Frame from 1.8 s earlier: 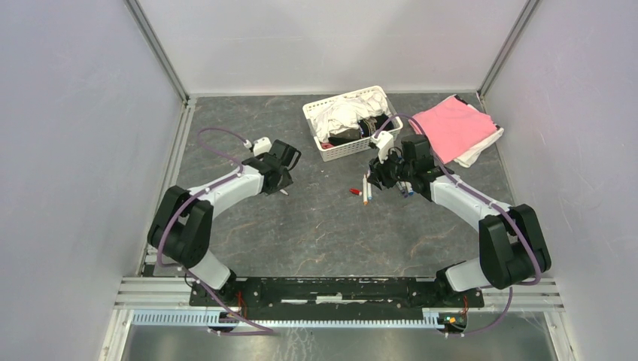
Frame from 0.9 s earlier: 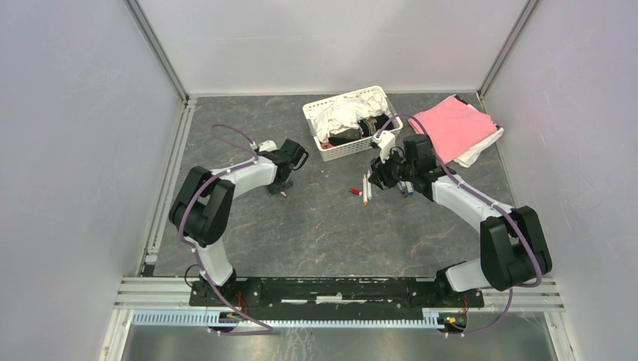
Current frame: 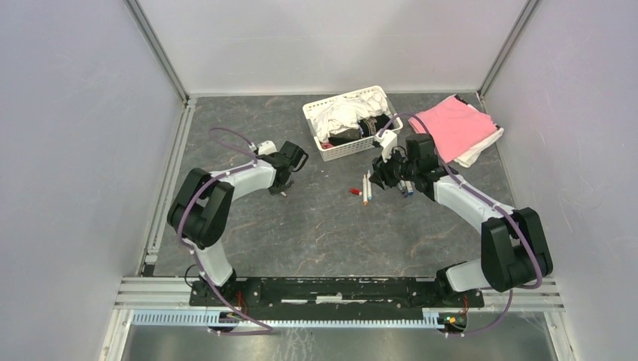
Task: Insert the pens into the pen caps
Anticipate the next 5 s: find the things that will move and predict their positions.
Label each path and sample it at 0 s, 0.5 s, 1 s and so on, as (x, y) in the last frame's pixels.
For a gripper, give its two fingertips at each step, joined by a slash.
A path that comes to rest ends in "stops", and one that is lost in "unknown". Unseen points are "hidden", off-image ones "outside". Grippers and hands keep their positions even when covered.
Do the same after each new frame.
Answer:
white pen with red tip: (277, 186) (280, 187) (294, 193) (332, 208) (349, 221) (351, 221) (350, 216) (349, 202) (349, 191) stops
robot's left gripper: (275, 189)/(279, 188) (277, 189)/(277, 189) (292, 189)/(293, 189) (335, 208)/(335, 208) (350, 223)/(351, 223) (353, 222)/(353, 222) (341, 197)/(349, 205) (313, 177)/(327, 186) (308, 174)/(323, 179) (311, 180)/(321, 184) (335, 175)/(342, 178)
robot's right gripper: (370, 179)/(377, 171) (370, 178)/(377, 171) (365, 182)/(370, 169) (364, 215)/(360, 193) (359, 223)/(351, 205) (354, 220)/(352, 217) (351, 217)/(351, 217) (347, 199)/(347, 199) (347, 195)/(347, 194) stops

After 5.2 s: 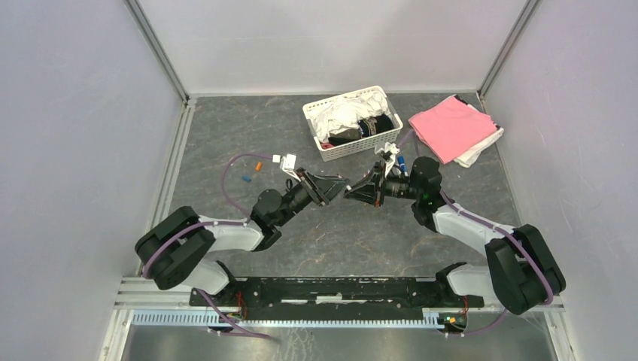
white pen with red tip: (352, 191) hidden hidden hidden (372, 172) (403, 164) (412, 162) (412, 163) (412, 164) (411, 164) (385, 178)
red pen cap: hidden hidden hidden hidden (356, 191) (356, 191) hidden hidden hidden (346, 194) (324, 191)
robot's left gripper: (344, 177)/(349, 179) (353, 180)/(353, 180) (357, 185)/(357, 185) (358, 186)/(358, 186) (333, 168)/(351, 180) (343, 168)/(359, 185) (349, 181)/(356, 197) (355, 188)/(359, 200) (357, 191)/(359, 195) (350, 196)/(350, 196) (333, 183)/(333, 183)
robot's right gripper: (345, 193)/(345, 192) (344, 198)/(345, 191) (345, 202)/(345, 196) (346, 199)/(346, 198) (354, 185)/(355, 183) (401, 166)/(402, 165) (405, 168)/(405, 167) (405, 168)/(405, 167) (404, 168)/(405, 167) (403, 169)/(404, 168) (381, 180)/(381, 179)

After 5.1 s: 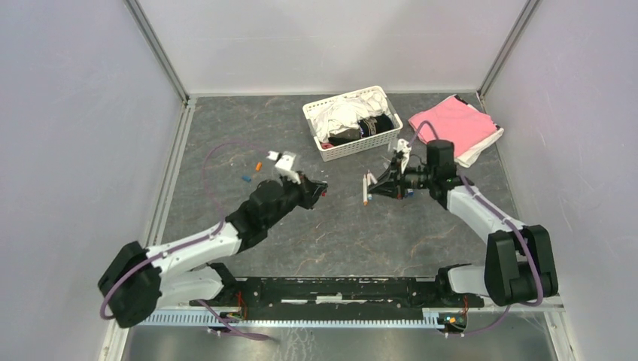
white pen with red tip: (375, 183) (351, 200) (340, 209) (339, 208) (339, 207) (339, 204) (339, 203) (339, 202) (341, 202) stops
red pen cap: (324, 191) (308, 184) (323, 185) (327, 187) (331, 188) (332, 189) (332, 190) (334, 192) (336, 192) stops
robot's left gripper: (325, 183)/(326, 183) (304, 175)/(305, 175) (319, 178)/(320, 178) (326, 178)/(326, 178) (327, 179)/(327, 179) (327, 179)/(327, 179) (328, 180)/(328, 180) (330, 182)/(330, 182) (334, 183)/(334, 183) (341, 183)/(341, 183) (343, 189)/(348, 190)
robot's right gripper: (368, 189)/(369, 188) (343, 209)/(343, 208) (332, 220)/(332, 219) (331, 219)/(331, 218) (332, 218)/(332, 217) (332, 216)/(332, 215) stops

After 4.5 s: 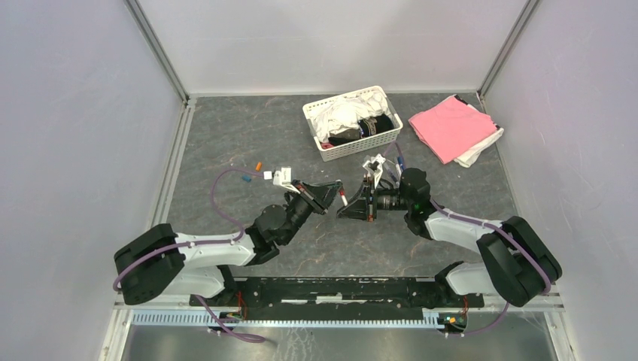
white pen with red tip: (345, 201) (343, 199) (343, 198) (344, 200) (345, 200) (348, 205) (351, 212) (355, 219) (360, 224) stops
red pen cap: (341, 190) (339, 188) (338, 186) hidden (339, 186) (341, 190) (344, 198) (348, 205) (355, 211) (358, 215) (354, 217)
robot's left gripper: (341, 183)/(341, 183) (343, 190)/(348, 191) (329, 187)/(346, 191) (337, 181)/(351, 186) (344, 186)/(346, 186) (350, 191)/(350, 191) (353, 198)/(353, 198) (363, 202)/(363, 202) (366, 213)/(367, 213) (369, 221)/(369, 221) (365, 225)/(365, 225)
robot's right gripper: (337, 214)/(337, 213) (336, 213)/(336, 212) (336, 213)/(336, 212) (336, 215)/(336, 214) (336, 214)/(336, 213) (339, 216)/(339, 215) (344, 222)/(344, 221) (349, 227)/(349, 226) (354, 237)/(353, 236) (356, 243)/(356, 242) (356, 246)/(356, 245)

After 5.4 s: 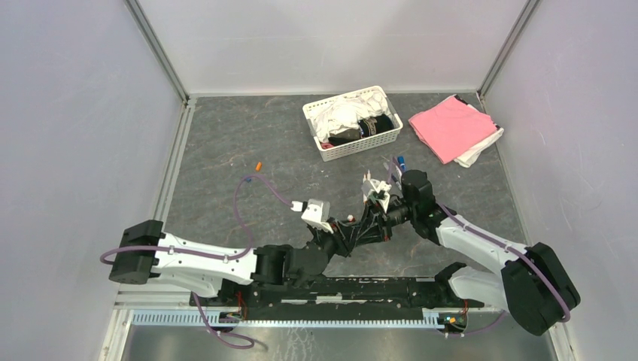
white pen with red tip: (354, 228) (351, 202) (367, 183) (380, 169) hidden hidden (389, 183) (389, 183) (389, 183) (389, 183) hidden
red pen cap: (351, 219) (348, 193) (362, 175) (375, 161) (383, 163) (383, 165) (379, 175) (379, 175) (379, 175) hidden hidden
robot's left gripper: (357, 223)/(361, 224) (353, 239)/(376, 254) (332, 201)/(355, 212) (322, 202)/(347, 210) (314, 203)/(339, 210) (312, 202)/(337, 208) (310, 203)/(335, 209) (301, 199)/(326, 203) (280, 173)/(306, 172) (286, 175)/(309, 173) (279, 163)/(303, 163)
robot's right gripper: (349, 241)/(349, 240) (342, 212)/(342, 210) (359, 181)/(359, 180) (381, 180)/(382, 179) (389, 184)/(390, 183) (389, 185)/(392, 183) (390, 185)/(393, 183) (391, 169)/(397, 164) (384, 171)/(390, 161) (374, 183)/(379, 170) (363, 189)/(369, 176)

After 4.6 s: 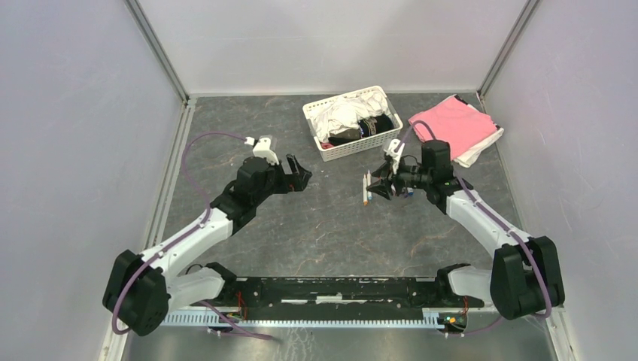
white pen with orange end: (365, 189) (365, 189) (365, 189) (365, 189) (365, 189) (364, 190) (361, 190) (356, 192) (349, 195) (345, 200) (342, 203)
robot's left gripper: (287, 174)/(310, 173) (268, 162)/(294, 163) (251, 174)/(279, 174) (249, 176)/(277, 175) (249, 176)/(277, 175) (249, 176)/(277, 175) (249, 176)/(276, 175) (263, 180)/(287, 181) (288, 199)/(302, 194) (313, 199)/(325, 191) (331, 197)/(337, 188)
robot's right gripper: (367, 188)/(372, 174) (362, 189)/(370, 177) (360, 189)/(369, 178) (363, 189)/(370, 185) (361, 189)/(367, 186) (362, 192)/(368, 188) (362, 191)/(365, 189) (357, 194)/(358, 193) (350, 196)/(351, 195) (344, 201)/(345, 200) (341, 202)/(342, 201)

